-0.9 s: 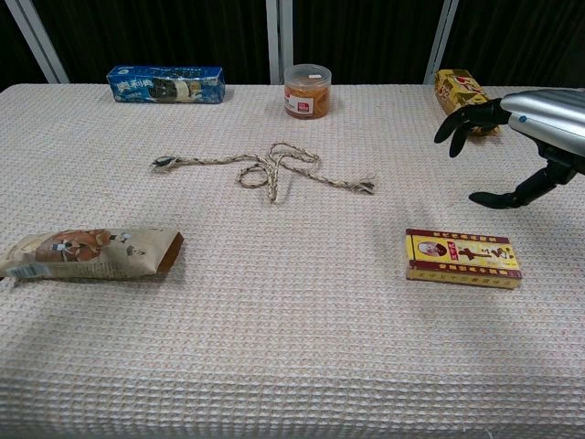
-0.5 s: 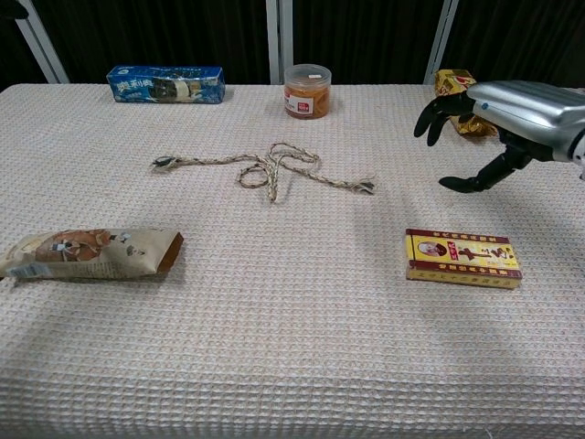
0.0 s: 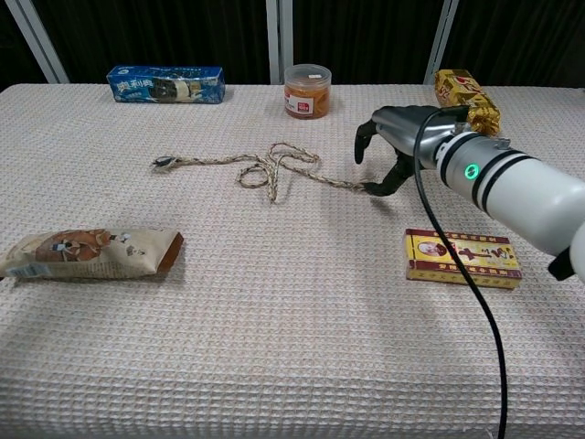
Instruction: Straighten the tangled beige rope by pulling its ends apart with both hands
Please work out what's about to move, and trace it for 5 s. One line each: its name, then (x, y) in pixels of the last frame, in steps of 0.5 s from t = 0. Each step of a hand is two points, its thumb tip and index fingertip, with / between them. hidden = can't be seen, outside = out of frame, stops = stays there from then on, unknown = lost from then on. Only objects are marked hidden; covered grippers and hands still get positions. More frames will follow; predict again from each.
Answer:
beige rope: (271, 167) (271, 167) (271, 167) (273, 167) (291, 160) (300, 163) (301, 164) (301, 165) (302, 164) (298, 151) (288, 139)
left robot hand: outside outside outside outside (117, 120)/(133, 86) (201, 155)/(208, 136) (214, 168)/(216, 156) (213, 166)/(214, 158) (203, 160)/(204, 155) (139, 153)/(139, 147) (39, 156)/(40, 150)
right robot hand: (360, 186)/(358, 163) (335, 187)/(337, 177) (334, 182)/(337, 178) (350, 164)/(354, 159) (402, 105)/(407, 99) (424, 95)/(428, 91) (424, 99)/(430, 93) (426, 101)/(431, 96) (435, 99)/(440, 93) (485, 88)/(490, 82) (549, 99)/(554, 93)

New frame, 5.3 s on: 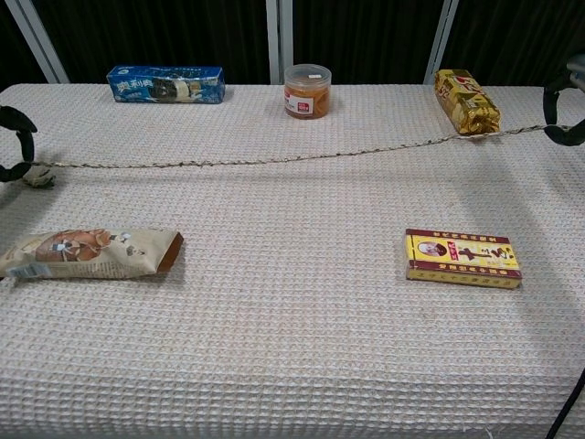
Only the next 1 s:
beige rope: (289, 159) (284, 180) (277, 180)
left robot hand: (28, 166)/(29, 160) (41, 164)/(48, 153) (18, 165)/(24, 143)
right robot hand: (546, 130)/(551, 124) (527, 151)/(526, 147) outside

